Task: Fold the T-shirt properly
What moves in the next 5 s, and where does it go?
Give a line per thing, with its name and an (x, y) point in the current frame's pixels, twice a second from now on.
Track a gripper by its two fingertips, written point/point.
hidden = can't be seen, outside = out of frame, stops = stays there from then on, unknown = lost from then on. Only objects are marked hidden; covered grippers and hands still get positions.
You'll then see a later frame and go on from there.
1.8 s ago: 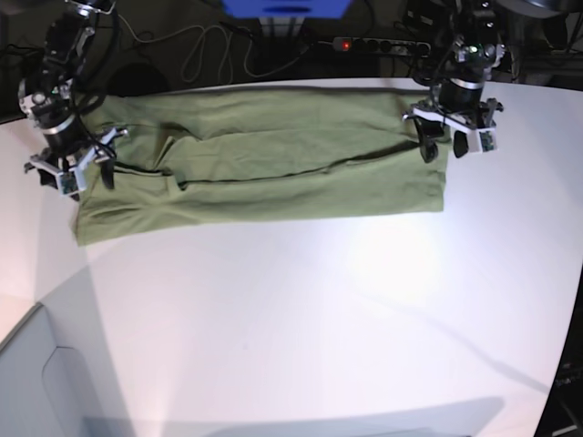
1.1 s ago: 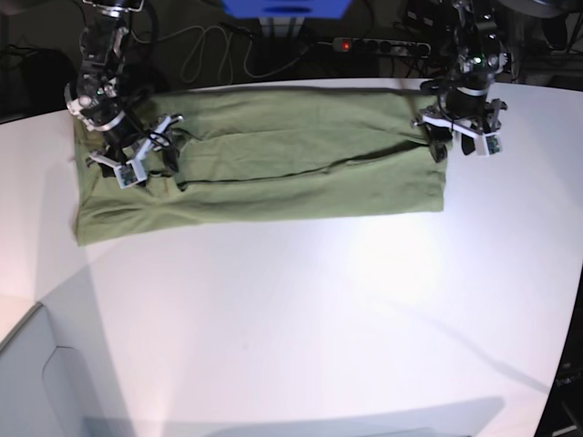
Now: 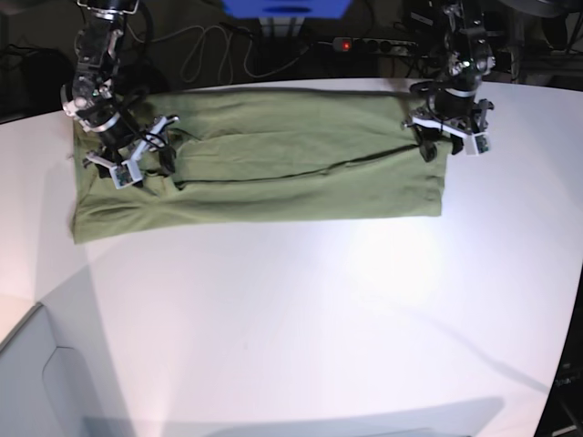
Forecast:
olive green T-shirt: (254, 161) (251, 162) (249, 162) (228, 162) (208, 161) (194, 161) (191, 161) (188, 160) stops
robot's left gripper: (464, 146)/(441, 153) (440, 153)/(436, 154) (439, 170)/(436, 171) (319, 172)/(315, 171) (262, 175)/(259, 174) (228, 167)/(225, 166) (217, 182)/(215, 180) (208, 172)/(206, 170) (199, 169)/(197, 167) (203, 172)/(193, 163) (209, 194)/(182, 173)
robot's right gripper: (163, 175)/(136, 185) (163, 175)/(136, 185) (163, 176)/(136, 186) (163, 176)/(136, 186) (162, 175)/(136, 186) (162, 178)/(135, 189) (162, 178)/(135, 188) (162, 178)/(135, 188) (162, 178)/(135, 188) (161, 178)/(134, 189) (158, 188)/(130, 199)

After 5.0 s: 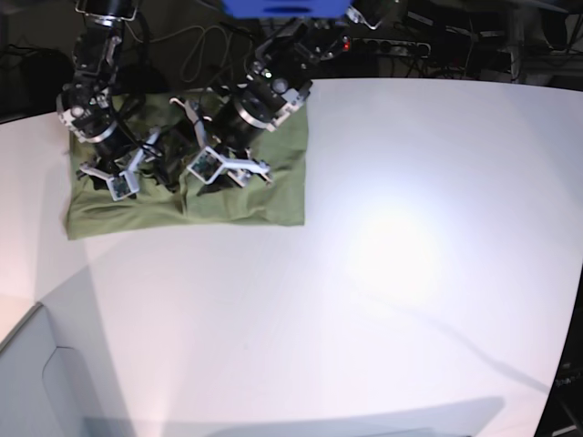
olive green T-shirt: (185, 161) (185, 161) (185, 161) (185, 161) (185, 161) (185, 161) (177, 161) (173, 163) (171, 165) (181, 163) (192, 163)
robot's left gripper: (209, 194)/(182, 173) (233, 171)/(207, 150) (224, 166)/(199, 149) (191, 148)/(170, 124) (335, 205)/(305, 194) (368, 187)/(339, 182) (360, 190)/(330, 185) (362, 185)/(333, 179) (379, 180)/(349, 175) (380, 180)/(350, 175) (371, 172)/(343, 168)
robot's right gripper: (158, 188)/(130, 199) (140, 212)/(111, 222) (140, 208)/(110, 219) (122, 208)/(92, 217) (112, 201)/(71, 206) (104, 187)/(67, 187) (89, 182)/(52, 181) (92, 184)/(56, 182) (88, 187)/(66, 186) (103, 195)/(100, 195) (102, 212)/(100, 212)

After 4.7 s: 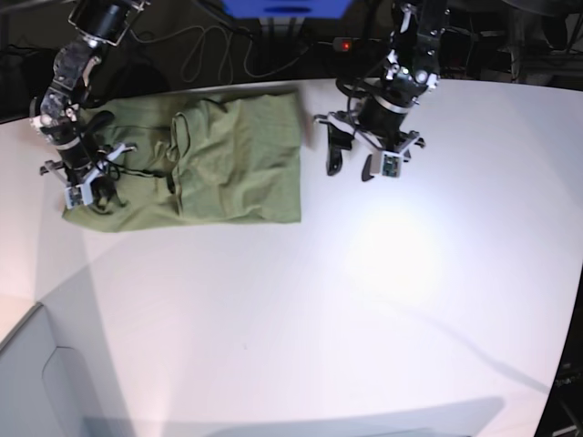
olive green T-shirt: (185, 162) (196, 164) (212, 165) (236, 164) (244, 163) (246, 162) stops
robot's left gripper: (376, 181)/(346, 176) (370, 172)/(342, 168) (348, 179)/(320, 173) (349, 178)/(321, 172) (350, 178)/(322, 172) (352, 178)/(323, 172) (352, 175)/(324, 170) (383, 174)/(353, 170) (399, 172)/(369, 170) stops
robot's right gripper: (103, 196)/(100, 196) (104, 210)/(101, 211) (179, 223)/(177, 224) (255, 195)/(253, 197) (273, 183)/(271, 185) (277, 180)/(273, 184) (262, 185)/(234, 213) (205, 214)/(173, 234) (212, 198)/(198, 208) (222, 186)/(221, 187) (203, 200)/(179, 216)

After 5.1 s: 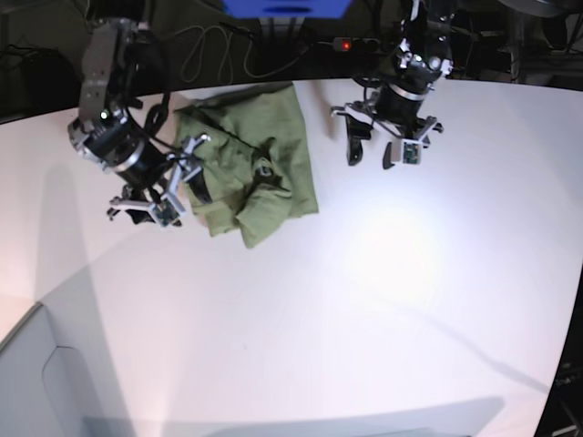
robot's left gripper: (398, 169)/(368, 166) (398, 169)/(368, 167) (398, 169)/(368, 167) (398, 169)/(368, 167) (398, 170)/(368, 168) (449, 187)/(418, 189) (487, 194)/(457, 199) (508, 194)/(479, 201) (503, 173)/(474, 179) (503, 166)/(474, 172) (499, 163)/(471, 169)
robot's right gripper: (201, 208)/(175, 225) (200, 205)/(176, 220) (204, 202)/(189, 211) (195, 211)/(193, 211) (221, 169)/(220, 170) (284, 113)/(283, 115) (277, 94)/(274, 99) (255, 133)/(231, 161) (261, 189)/(235, 214) (258, 208)/(254, 212) (302, 210)/(301, 211)

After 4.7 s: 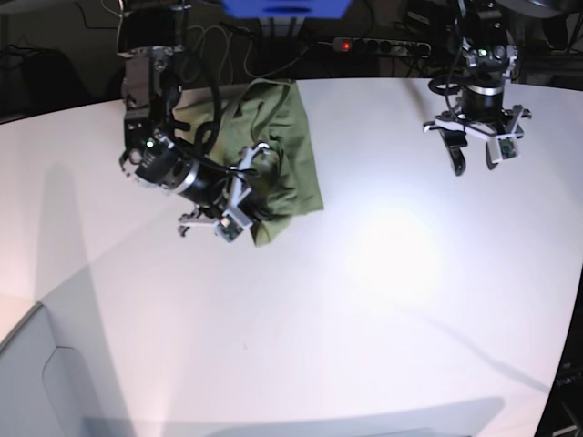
olive green T-shirt: (254, 158) (259, 161) (260, 162) (261, 162) (261, 162) (262, 162) (263, 162) (263, 162) (263, 162) (262, 161) (262, 171)
robot's left gripper: (502, 165)/(473, 171) (499, 162)/(471, 168) (499, 158)/(470, 164) (497, 159)/(469, 165) (497, 158)/(468, 164) (498, 166)/(470, 173) (482, 169)/(453, 174) (387, 164)/(357, 164) (344, 159)/(316, 160) (323, 152)/(318, 152) (322, 182)/(320, 182)
robot's right gripper: (264, 221)/(262, 222) (325, 196)/(314, 210) (299, 202)/(271, 233) (307, 169)/(284, 194) (309, 159)/(286, 189) (308, 113)/(285, 141) (324, 110)/(304, 139) (260, 155)/(234, 182) (218, 163)/(186, 188) (197, 173)/(163, 195) (166, 186)/(130, 203)

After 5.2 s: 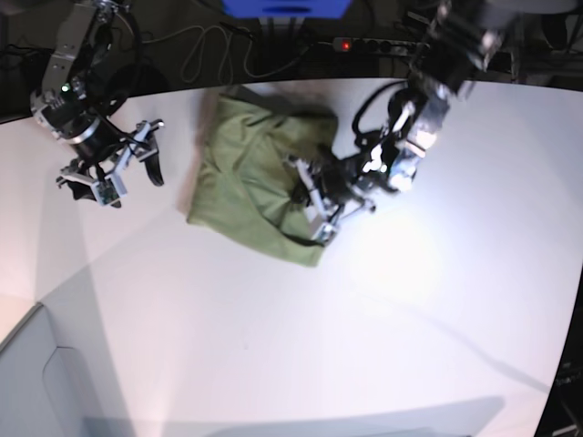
olive green T-shirt: (262, 177) (240, 168) (219, 158) (223, 178) (224, 186) (224, 186) (234, 186) (240, 186) (239, 181) stops
robot's left gripper: (314, 206)/(312, 206) (242, 203)/(242, 201) (229, 210)/(229, 208) (223, 267)/(226, 246) (260, 279)/(261, 258) (452, 300)/(432, 288) (523, 226)/(502, 221) (504, 204)/(483, 201) (390, 187)/(361, 185) (319, 164)/(291, 159) (320, 143)/(308, 141)
robot's right gripper: (152, 190)/(116, 206) (125, 184)/(89, 194) (116, 176)/(80, 184) (117, 175)/(80, 184) (119, 175)/(83, 183) (118, 176)/(109, 178) (172, 158)/(171, 158) (178, 173)/(177, 173) (193, 152)/(192, 152) (188, 153)/(187, 154) (187, 153)/(187, 153)

